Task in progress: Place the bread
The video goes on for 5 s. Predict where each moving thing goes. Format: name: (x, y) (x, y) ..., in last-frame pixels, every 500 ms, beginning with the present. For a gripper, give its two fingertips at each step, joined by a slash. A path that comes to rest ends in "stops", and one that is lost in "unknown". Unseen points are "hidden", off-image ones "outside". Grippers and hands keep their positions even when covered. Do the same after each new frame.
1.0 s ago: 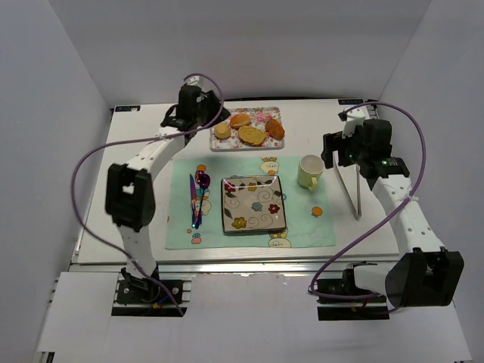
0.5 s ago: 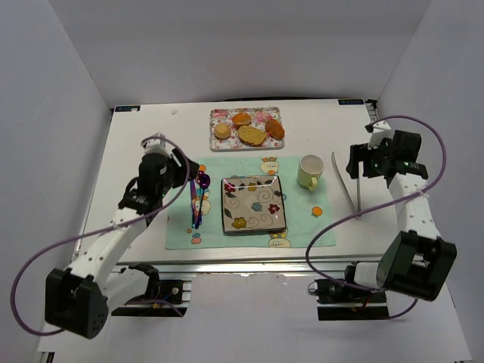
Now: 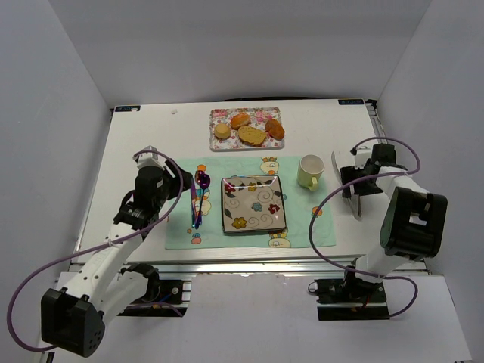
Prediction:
metal tongs: (350, 185) (349, 178) (316, 120) (277, 139) (270, 139) (268, 140) (269, 150) (274, 171) (280, 198) (270, 182) (255, 151)
bread slice: (252, 135) (252, 135) (252, 135) (252, 135) (252, 135) (251, 135) (249, 141) (247, 159) (250, 192) stops
robot's right gripper: (344, 195)/(364, 192) (349, 191)/(352, 190) (322, 132)/(330, 127) (281, 143)/(286, 137) (274, 148)/(278, 141) (271, 149)/(275, 142) (275, 150)/(276, 148) (277, 153)/(278, 151) (291, 205)/(292, 202) (281, 192)/(283, 184) (258, 144)/(262, 138)

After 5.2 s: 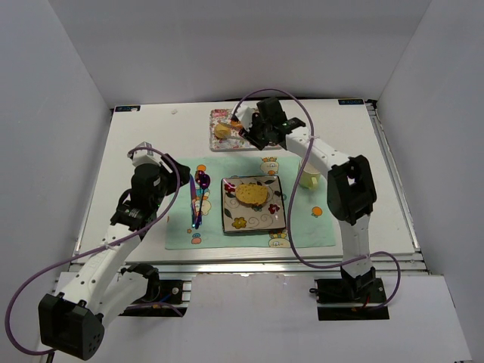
metal tongs: (248, 136) (244, 135) (242, 137) (242, 140) (242, 142) (250, 154) (268, 194) (277, 218) (270, 199) (328, 158) (350, 162)
small round pale bun: (222, 131) (222, 131) (222, 132) (222, 134) (222, 133) (225, 144) (235, 188) (242, 217) stops
robot's left gripper: (174, 175)/(188, 167) (175, 176)/(188, 168) (175, 176)/(189, 169) (174, 176)/(188, 168) (174, 176)/(188, 168) (173, 175)/(187, 168) (176, 173)/(190, 166) (177, 172)/(191, 165) (177, 172)/(191, 165) (194, 169)/(194, 169) (201, 176)/(208, 173)
robot's right gripper: (251, 143)/(256, 135) (249, 142)/(253, 133) (248, 145)/(252, 135) (249, 148)/(253, 139) (253, 147)/(255, 143) (256, 154)/(258, 150) (283, 211)/(284, 206) (288, 225)/(289, 216) (279, 203)/(280, 196) (335, 142)/(338, 140) (345, 192)/(356, 193)

